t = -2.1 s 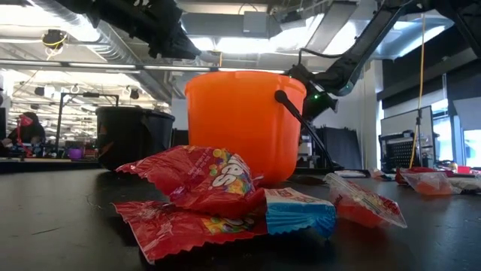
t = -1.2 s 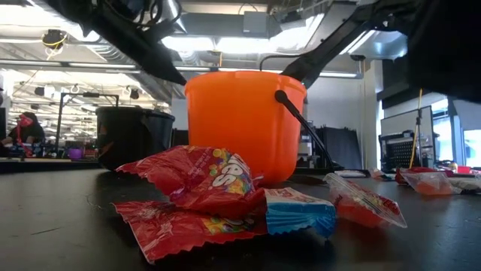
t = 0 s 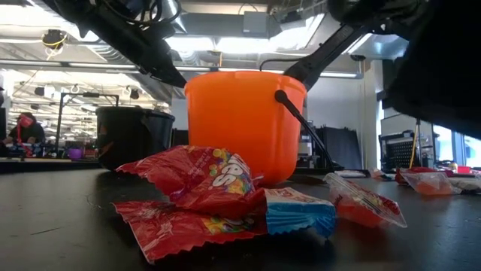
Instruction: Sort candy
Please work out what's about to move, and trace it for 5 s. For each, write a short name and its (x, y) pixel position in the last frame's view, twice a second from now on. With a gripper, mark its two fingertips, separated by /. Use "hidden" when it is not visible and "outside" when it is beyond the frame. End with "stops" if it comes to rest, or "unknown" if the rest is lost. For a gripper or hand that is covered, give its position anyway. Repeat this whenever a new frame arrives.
left gripper: (190, 86)/(188, 89) (191, 86)/(188, 89) (188, 88)/(184, 91) (193, 80)/(189, 86) (198, 62)/(191, 72) (187, 58)/(176, 72) (178, 51)/(174, 56) (138, 45)/(133, 49) (41, 13)/(40, 20) outside outside
right gripper: (247, 160)/(254, 161) (249, 162)/(253, 163) (245, 138)/(248, 139) (227, 97)/(230, 99) (201, 75)/(204, 77) (186, 63)/(189, 69) (181, 58)/(185, 63) (204, 58)/(210, 64) (210, 59)/(219, 66) stops

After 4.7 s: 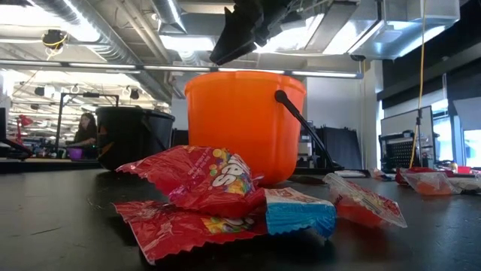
left gripper: outside outside outside (11, 36)/(10, 44) outside outside (140, 5)/(137, 9) (155, 12)/(153, 22) (164, 9)/(162, 22) (169, 11)/(166, 24) (172, 20)/(168, 32)
right gripper: (209, 59)/(219, 66) (209, 59)/(219, 66) (218, 55)/(227, 61) (226, 51)/(235, 56) (243, 69)/(252, 73) (260, 85)/(271, 89) (271, 97)/(282, 102) (278, 115)/(288, 121) (281, 126)/(292, 132) (284, 143)/(295, 148) (286, 160)/(296, 162)

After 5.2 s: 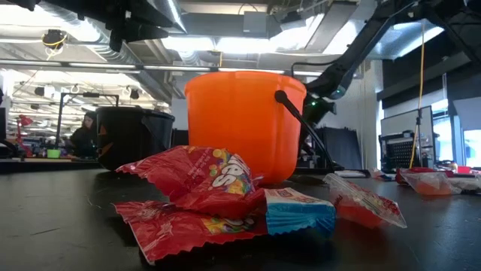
left gripper: (173, 24)/(168, 35) (173, 26)/(168, 36) (174, 26)/(168, 37) (173, 28)/(168, 38) (175, 38)/(169, 48) (191, 49)/(182, 60) (204, 53)/(192, 68) (206, 59)/(197, 71) (205, 67)/(200, 73) (204, 69)/(200, 73) (200, 67)/(196, 72)
right gripper: (286, 164)/(296, 166) (288, 166)/(294, 167) (289, 159)/(293, 160) (277, 133)/(280, 135) (248, 96)/(251, 99) (224, 75)/(226, 78) (216, 63)/(218, 67) (216, 61)/(218, 65) (216, 61)/(219, 66) (225, 59)/(230, 65) (235, 58)/(243, 65)

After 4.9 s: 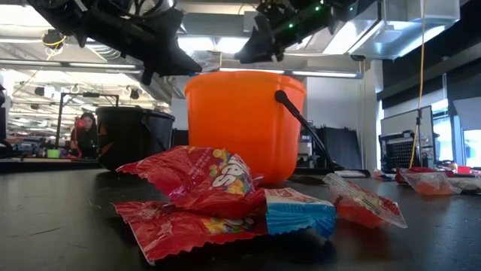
blue and white candy bar: (205, 70) (181, 73) hidden hidden hidden hidden hidden hidden hidden hidden hidden
left gripper: (202, 69)/(198, 73) (177, 73)/(173, 77) (149, 87)/(146, 91) (143, 89)/(136, 98) (168, 38)/(164, 48) (170, 25)/(168, 37) (183, 28)/(182, 38) (191, 33)/(191, 43) (191, 33)/(192, 43) (191, 34)/(191, 45) (190, 36)/(191, 48)
right gripper: (234, 56)/(241, 63) (236, 60)/(245, 67) (238, 61)/(245, 68) (249, 73)/(258, 78) (265, 92)/(276, 96) (289, 107)/(302, 111) (321, 131)/(335, 132) (343, 159)/(359, 159) (350, 172)/(360, 171) (341, 166)/(346, 166) (325, 157)/(331, 158)

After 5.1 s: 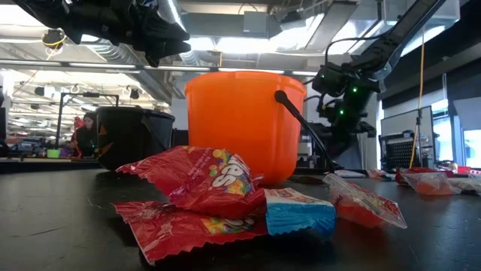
red candy packet: hidden hidden hidden (331, 160) (285, 93) hidden hidden hidden hidden hidden hidden
right gripper: (325, 157)/(331, 158) (331, 169)/(343, 169) (336, 172)/(346, 172) (330, 160)/(335, 160) (286, 90)/(289, 92) (280, 73)/(284, 76) (307, 102)/(314, 103) (333, 131)/(343, 130) (336, 148)/(345, 148) (333, 163)/(341, 163) (331, 171)/(338, 171)

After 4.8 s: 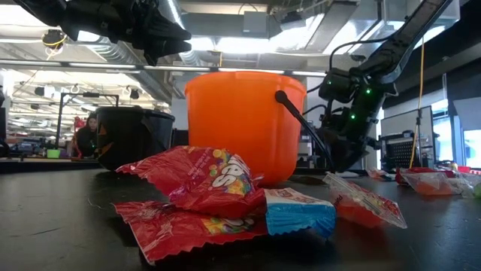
white wrapped candy bar: (343, 174) (340, 174) (337, 174) (335, 174) (334, 173) (331, 172) hidden (264, 31) (263, 23) (264, 25) (267, 29)
left gripper: (192, 35)/(192, 47) (192, 35)/(192, 47) (192, 35)/(192, 47) (191, 35)/(191, 47) (191, 35)/(191, 47) (191, 35)/(191, 47) (198, 27)/(198, 38) (222, 9)/(222, 20) (251, 2)/(248, 16) (266, 7)/(258, 22) (267, 12)/(262, 21)
right gripper: (331, 172)/(339, 172) (330, 169)/(337, 169) (329, 166)/(335, 166) (330, 169)/(335, 169) (332, 174)/(337, 174) (316, 147)/(319, 148) (281, 76)/(283, 79) (264, 22)/(267, 26) (264, 13)/(266, 17) stops

